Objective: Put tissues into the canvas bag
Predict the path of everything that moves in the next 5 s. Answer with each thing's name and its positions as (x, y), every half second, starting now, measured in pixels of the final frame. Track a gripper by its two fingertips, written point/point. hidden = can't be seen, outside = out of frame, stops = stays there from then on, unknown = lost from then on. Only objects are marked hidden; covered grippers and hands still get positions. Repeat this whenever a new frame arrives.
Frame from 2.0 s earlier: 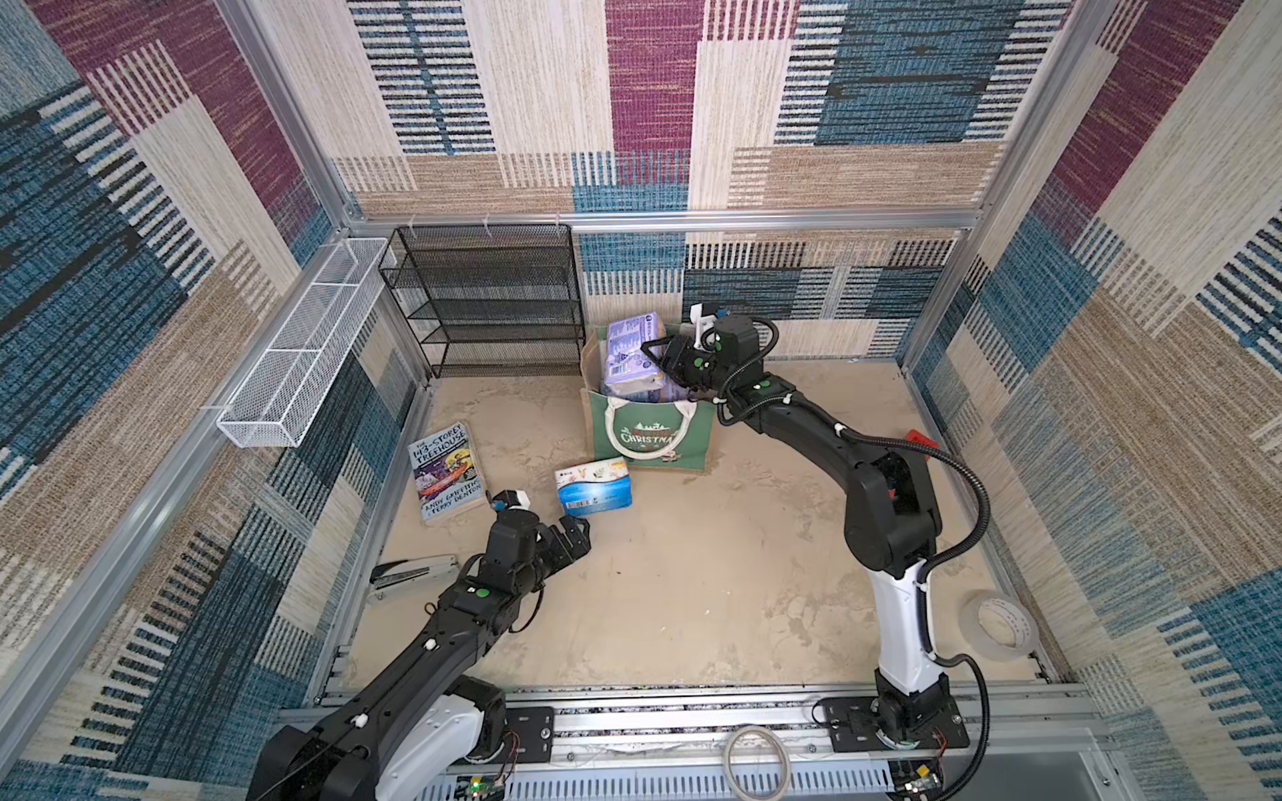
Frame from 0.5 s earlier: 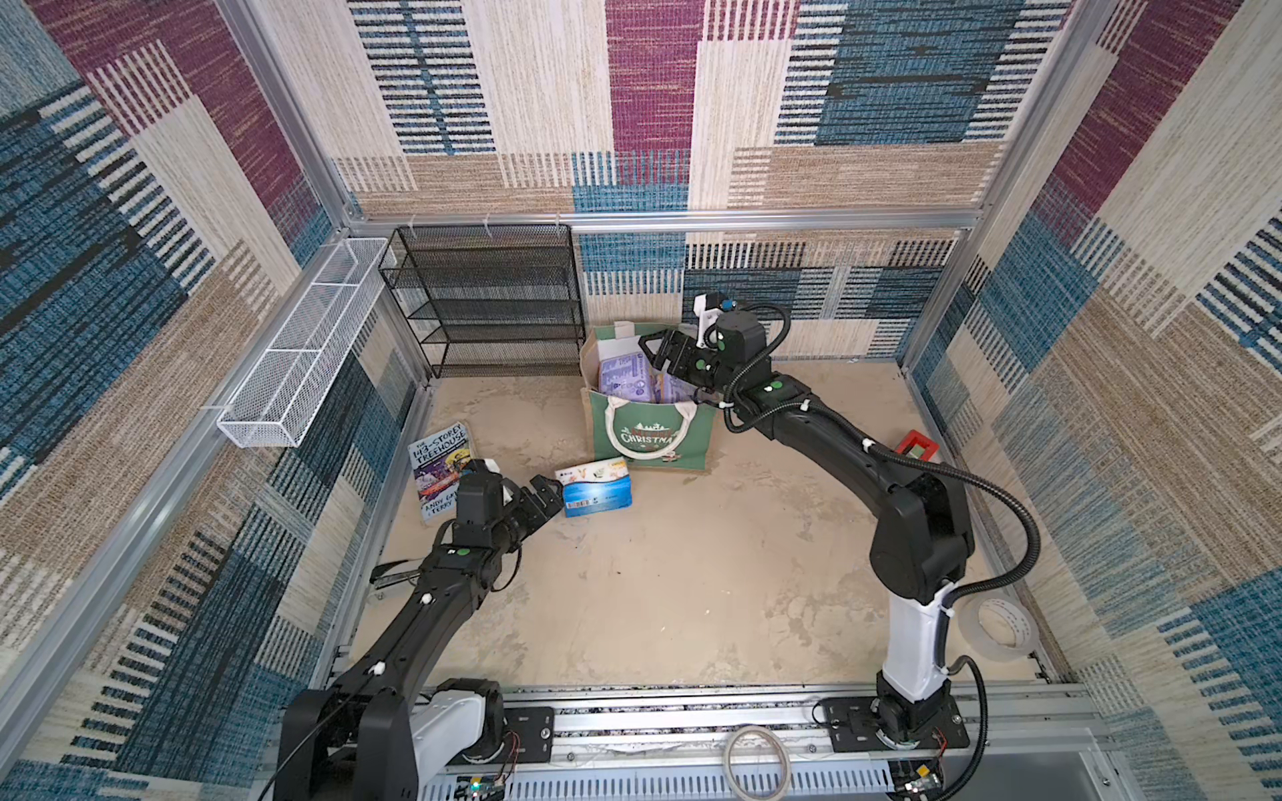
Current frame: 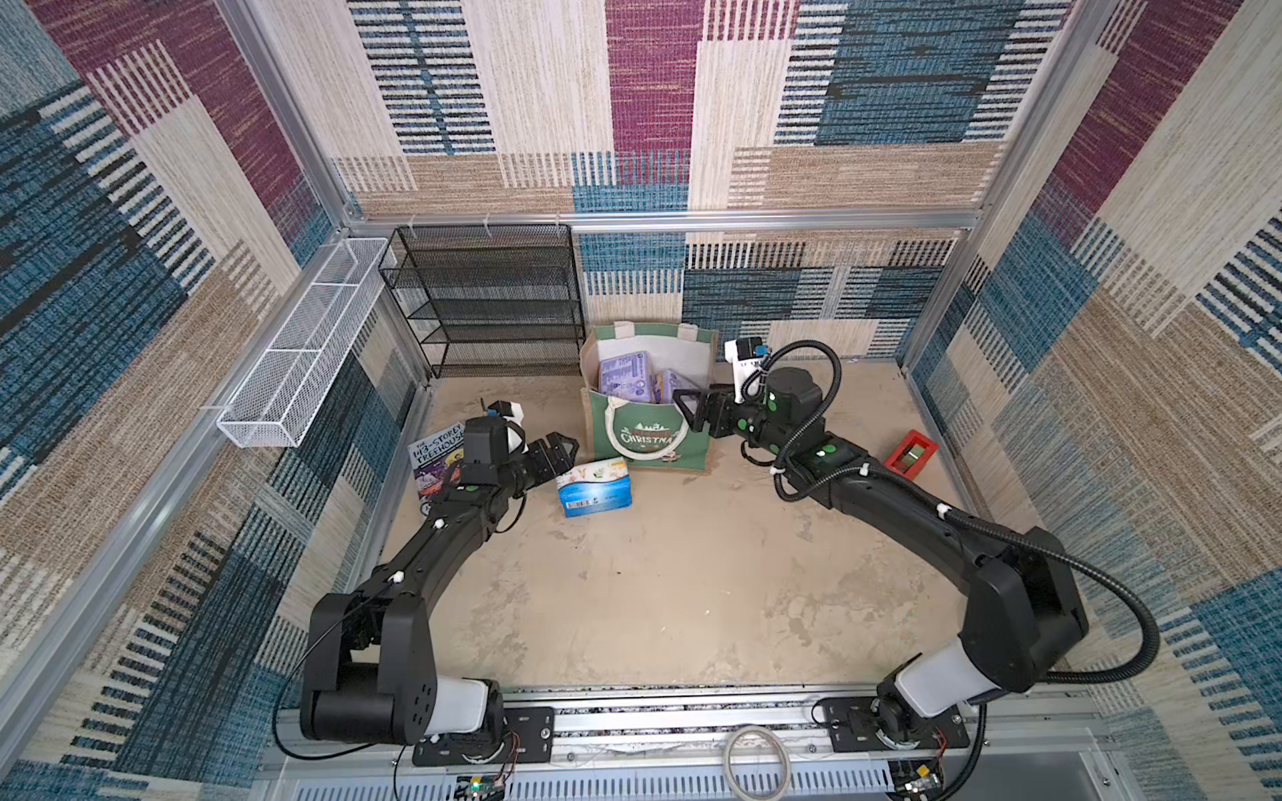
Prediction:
blue tissue pack: (593, 487) (593, 487) (593, 487) (593, 487) (593, 487) (596, 487) (602, 488) (616, 495) (635, 487) (648, 427) (661, 375)
robot's left gripper: (544, 460)/(576, 444) (558, 450)/(593, 462) (578, 450)/(606, 478) (582, 456)/(604, 488) (586, 464)/(604, 496) (584, 475)/(599, 503) (591, 482)/(603, 503) (606, 482)/(619, 499) (620, 488)/(634, 502) (628, 427)/(643, 436) (646, 360)/(661, 359)
robot's right gripper: (675, 394)/(709, 389) (739, 414)/(782, 401) (745, 422)/(787, 407) (757, 431)/(799, 416) stops

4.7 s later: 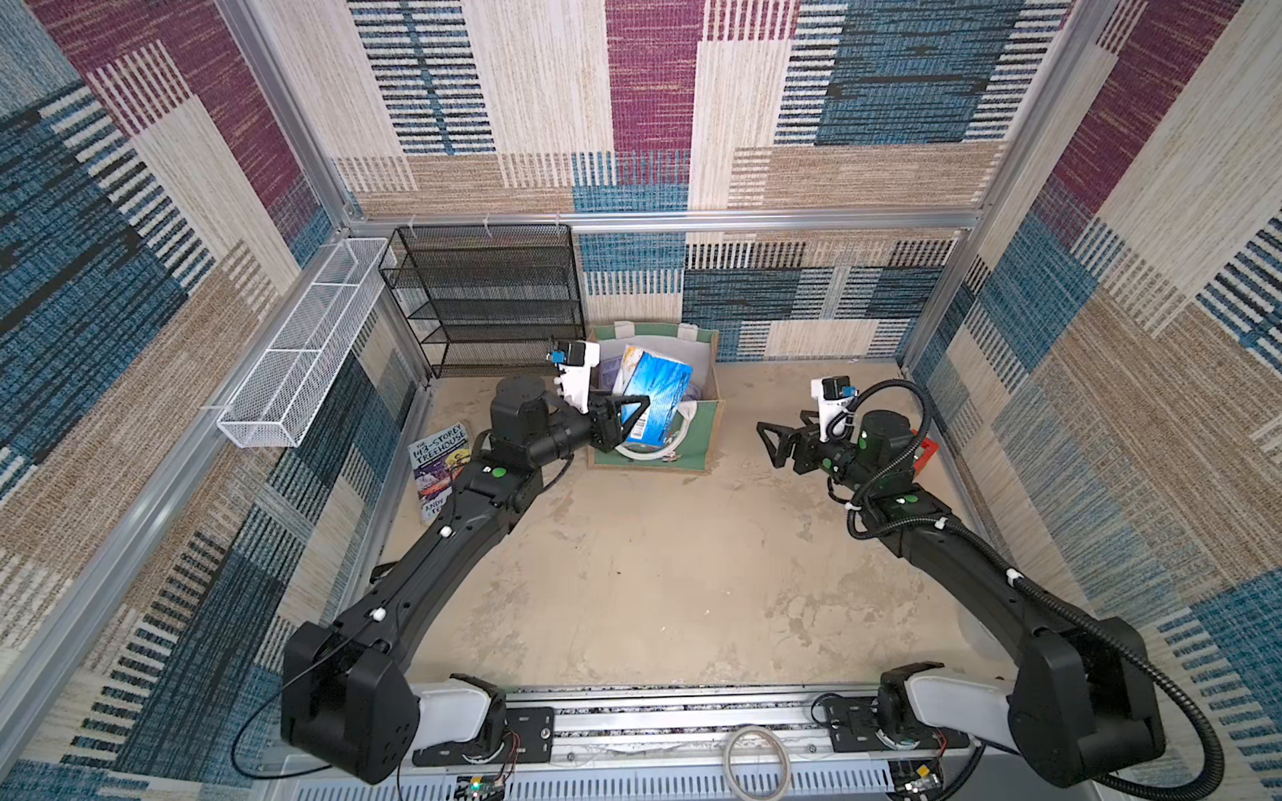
blue tissue pack: (653, 396) (667, 361) (677, 348) (678, 365) (678, 373) stops
robot's left gripper: (631, 394)/(647, 399) (659, 343)/(673, 339) (667, 350)/(679, 341) (670, 372)/(683, 361) (668, 383)/(680, 371) (653, 385)/(679, 361) (643, 361)/(680, 337) (573, 401)/(625, 396) (481, 495)/(537, 486) (462, 512)/(514, 502) (483, 483)/(533, 480)
robot's right gripper: (759, 425)/(800, 414) (758, 423)/(798, 414) (757, 421)/(798, 414) (758, 421)/(798, 414) (767, 415)/(810, 407) (775, 414)/(819, 409) (789, 413)/(836, 408) (822, 444)/(877, 443) (816, 470)/(868, 467) stops

